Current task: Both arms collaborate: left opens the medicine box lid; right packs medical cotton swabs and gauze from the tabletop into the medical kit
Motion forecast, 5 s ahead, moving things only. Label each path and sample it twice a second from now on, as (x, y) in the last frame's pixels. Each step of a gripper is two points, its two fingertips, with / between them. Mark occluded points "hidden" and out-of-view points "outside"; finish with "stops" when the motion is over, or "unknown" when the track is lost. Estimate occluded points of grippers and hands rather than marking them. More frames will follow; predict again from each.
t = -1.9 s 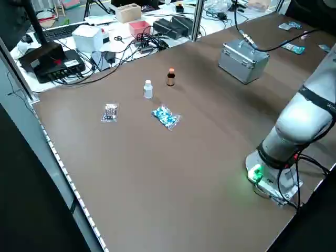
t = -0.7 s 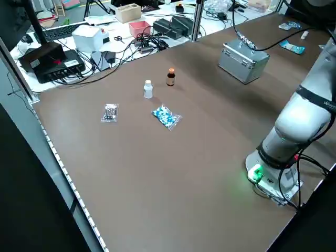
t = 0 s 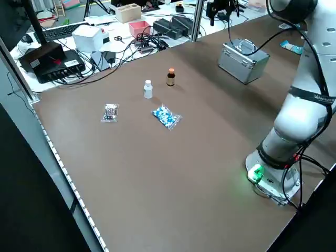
left gripper: (212, 26)/(230, 20) (226, 32)/(245, 24) (240, 38)/(260, 28) (243, 44)/(262, 36) (244, 47)/(260, 43) (246, 48)/(256, 45) (247, 47)/(253, 46) (248, 46)/(251, 45) (248, 45)/(251, 44) (248, 43)/(251, 42) (246, 42)/(249, 41)
right gripper: outside outside outside (252, 30)/(271, 34) (251, 39)/(267, 43) (252, 46)/(262, 49) (253, 51)/(259, 53) stops

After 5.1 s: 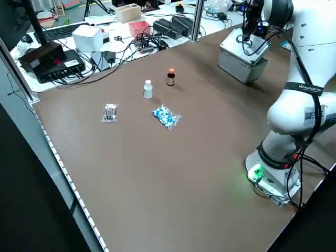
left gripper: (245, 41)/(248, 40) (241, 41)/(243, 40) (237, 41)/(239, 40) (232, 41)/(235, 40) (224, 37)/(230, 35) (216, 33)/(225, 31) (207, 27)/(219, 24) (200, 20)/(214, 17) outside outside outside
right gripper: (254, 54)/(257, 55) (254, 54)/(257, 55) (254, 54)/(257, 55) (254, 54)/(257, 55) (254, 54)/(257, 55) (254, 54)/(257, 55) (254, 53)/(258, 55) (253, 52)/(259, 54) (251, 50)/(261, 53) (249, 43)/(262, 46) (249, 34)/(262, 37)

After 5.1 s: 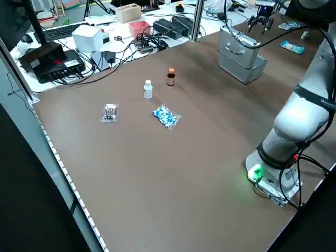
right gripper: (248, 32)/(262, 35) (256, 9)/(269, 11) outside outside outside outside outside outside outside outside (289, 47)/(293, 45)

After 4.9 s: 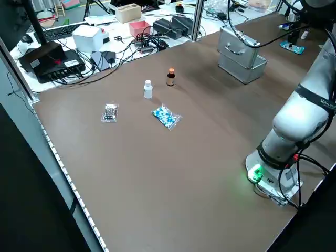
teal cotton swab packet: (292, 48) (290, 43) (287, 37) (274, 27) hidden hidden hidden hidden hidden hidden hidden
right gripper: (290, 48)/(294, 46) (288, 44)/(291, 42) (286, 39)/(288, 38) (273, 29)/(275, 28) (264, 31)/(266, 29) (256, 38)/(258, 37) (248, 46)/(250, 44) (245, 48)/(248, 47) (245, 49)/(248, 48) (245, 50)/(247, 49) (246, 55)/(249, 53)

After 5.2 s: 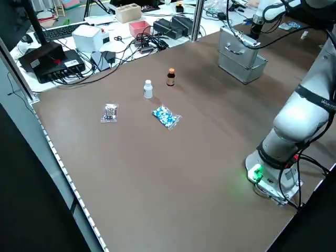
right gripper: (247, 57)/(249, 55) (246, 57)/(250, 55) (245, 56)/(251, 53) (244, 52)/(250, 49) (243, 48)/(249, 45) (244, 48)/(250, 45) (243, 48)/(252, 47) (240, 45)/(253, 45) outside outside outside

